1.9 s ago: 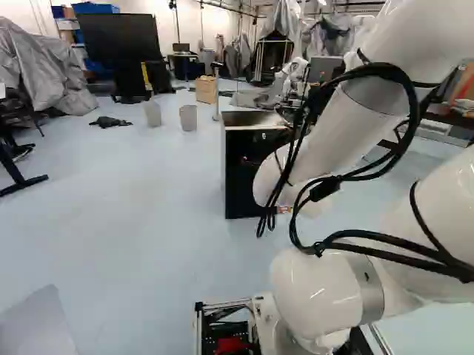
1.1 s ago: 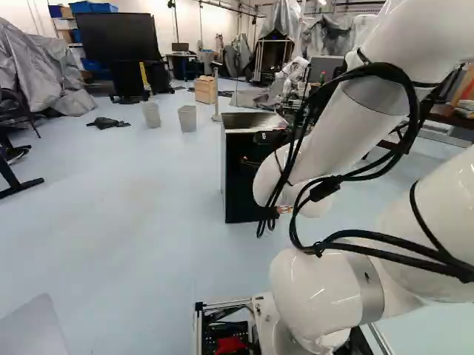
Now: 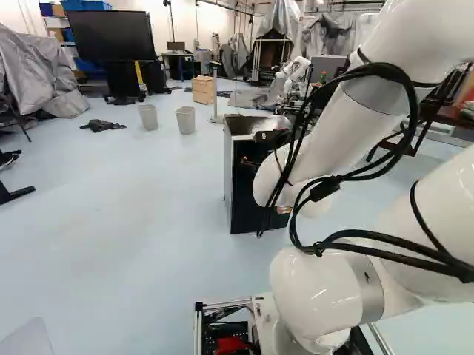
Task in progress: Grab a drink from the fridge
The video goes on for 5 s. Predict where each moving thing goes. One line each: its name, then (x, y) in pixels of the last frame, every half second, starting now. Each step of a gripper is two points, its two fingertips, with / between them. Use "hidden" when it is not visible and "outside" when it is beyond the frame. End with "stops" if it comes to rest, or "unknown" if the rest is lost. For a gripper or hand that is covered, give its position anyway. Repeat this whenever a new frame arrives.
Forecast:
black mini fridge door: (264, 186) (270, 190) (274, 194) stops
robot's right gripper: (245, 159)/(277, 158) (245, 159)/(277, 158) (245, 159)/(277, 158) (245, 159)/(277, 158) (242, 157)/(274, 157) (241, 151)/(273, 155) (242, 147)/(273, 154) (243, 143)/(273, 153) (239, 141)/(268, 152) (232, 145)/(260, 156) (229, 148)/(256, 159)

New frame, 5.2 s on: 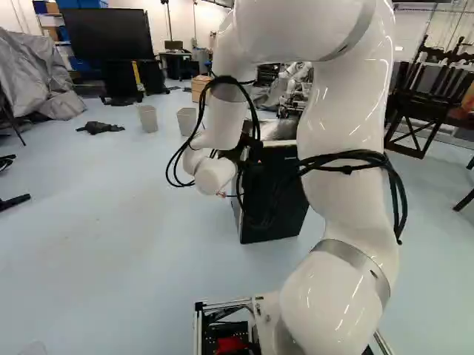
robot's right gripper: (232, 150)/(258, 162) (240, 156)/(265, 169) (244, 162)/(269, 174) (244, 161)/(269, 174) (246, 160)/(270, 173) (243, 159)/(267, 172) (239, 156)/(262, 169) (240, 154)/(263, 168) (241, 152)/(264, 166) stops

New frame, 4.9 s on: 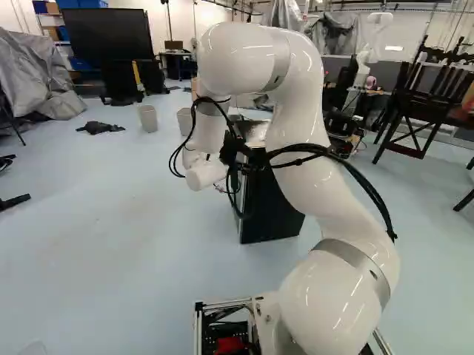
black mini fridge door: (276, 195) (276, 195) (276, 195) (276, 195) (277, 195) (281, 204) (286, 211) (291, 218) (294, 220) (294, 220) (299, 222)
robot's right gripper: (242, 149)/(264, 163) (245, 149)/(266, 163) (247, 148)/(268, 163) (248, 149)/(270, 164) (249, 152)/(270, 167) (258, 156)/(279, 172) (269, 163)/(292, 180) (281, 172)/(306, 190) (287, 175)/(313, 193) (291, 171)/(317, 190) (303, 174)/(328, 195)

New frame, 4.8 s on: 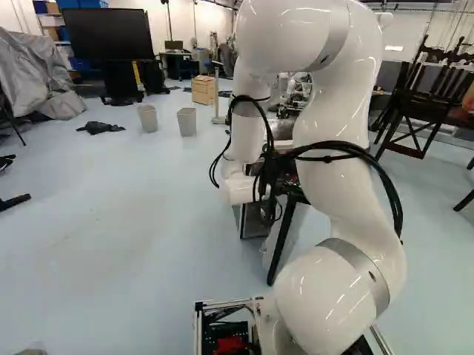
black mini fridge door: (295, 220) (306, 223) (317, 223) (328, 222) (338, 218) (346, 214) (352, 211) (356, 209) stops
green drink can: hidden hidden (313, 222) (317, 223) (326, 224) (335, 225) (342, 225) (348, 225) stops
robot's right gripper: (297, 172)/(323, 192) (312, 178)/(337, 201) (330, 187)/(354, 214) (348, 192)/(368, 222) (364, 192)/(378, 223) (379, 191)/(386, 222) (394, 189)/(395, 219) (409, 188)/(404, 217) (410, 188)/(408, 218) (399, 179)/(412, 210) (382, 171)/(407, 199)

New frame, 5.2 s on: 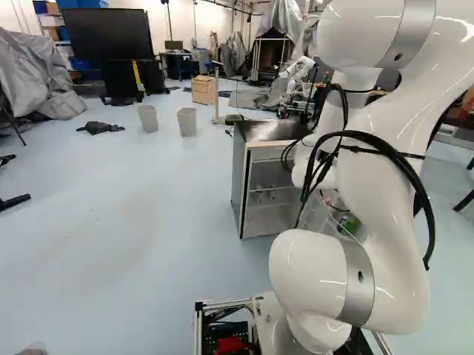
robot's right gripper: (374, 169)/(402, 195) (359, 165)/(393, 187) (349, 162)/(385, 181) (338, 162)/(375, 177) (320, 166)/(355, 177) (293, 174)/(326, 181) (282, 176)/(313, 181) (287, 173)/(318, 179) (298, 172)/(329, 180) (311, 171)/(343, 182) (324, 175)/(354, 190)

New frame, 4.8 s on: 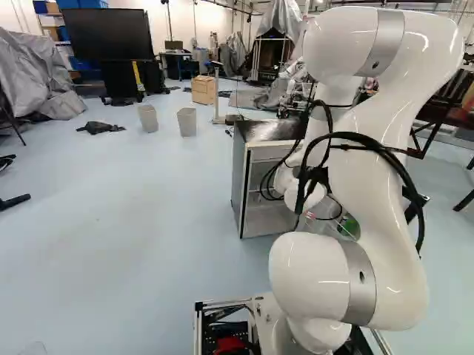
robot's right gripper: (319, 173)/(350, 186) (330, 179)/(360, 197) (335, 179)/(364, 197) (341, 179)/(369, 198) (343, 180)/(371, 199) (346, 180)/(374, 200) (347, 180)/(375, 200) (358, 186)/(368, 193) stops

